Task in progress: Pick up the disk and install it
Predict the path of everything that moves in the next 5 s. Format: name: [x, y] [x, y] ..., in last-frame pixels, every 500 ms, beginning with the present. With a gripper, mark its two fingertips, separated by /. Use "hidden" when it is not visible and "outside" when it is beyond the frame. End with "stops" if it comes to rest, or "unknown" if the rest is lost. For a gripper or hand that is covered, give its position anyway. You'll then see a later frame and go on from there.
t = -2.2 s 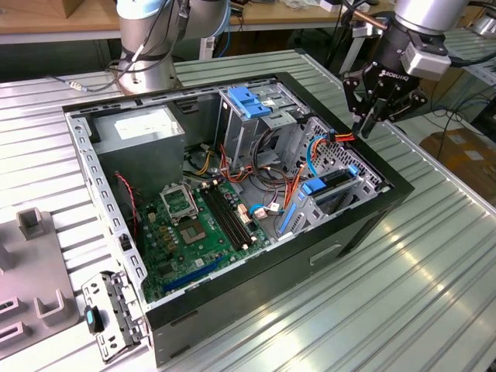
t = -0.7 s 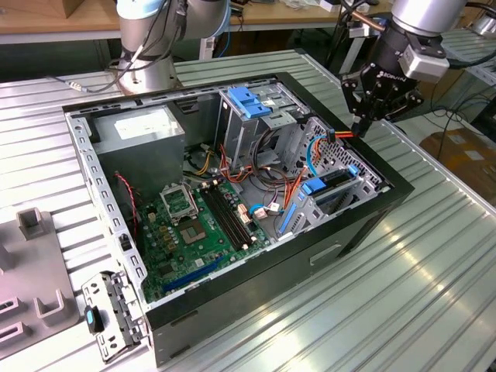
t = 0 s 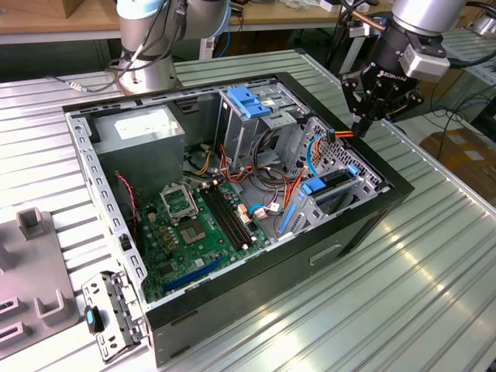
black SATA power connector with coloured wires: [354, 134] [359, 139] [361, 143] [361, 142] [360, 142] [360, 142] [359, 142] stops
gripper: [357, 131]/[361, 131] [360, 136]/[368, 137] [360, 138]/[368, 140] [359, 139]/[367, 141] [359, 140]/[367, 141] [362, 139]/[365, 139] [360, 139]/[363, 140] stops

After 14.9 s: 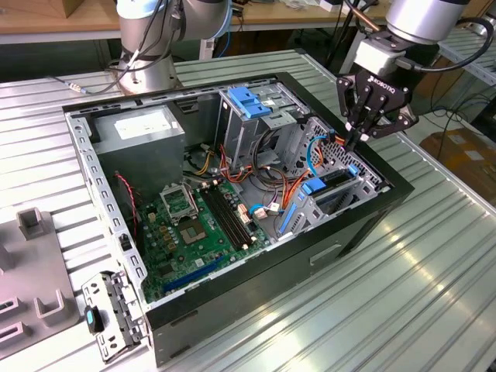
black SATA power connector with coloured wires: [346, 145] [345, 146] [344, 148] [341, 149] [339, 150] stops
gripper: [351, 143]/[355, 145] [351, 145]/[354, 147] [349, 146]/[352, 148] [346, 147]/[349, 149] [345, 147]/[348, 150] [345, 147]/[348, 150] [344, 148]/[347, 150] stops

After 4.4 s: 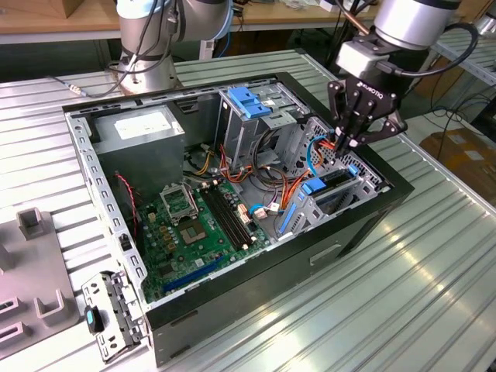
black SATA power connector with coloured wires: [336, 150] [337, 152] [337, 153] [337, 154] [336, 156] [334, 160] [334, 161] stops
gripper: [342, 149]/[345, 151] [341, 149]/[344, 152] [343, 151]/[346, 154] [343, 152]/[346, 155] [342, 155]/[344, 158] [340, 159]/[343, 161] [340, 160]/[343, 163] [340, 160]/[343, 163] stops

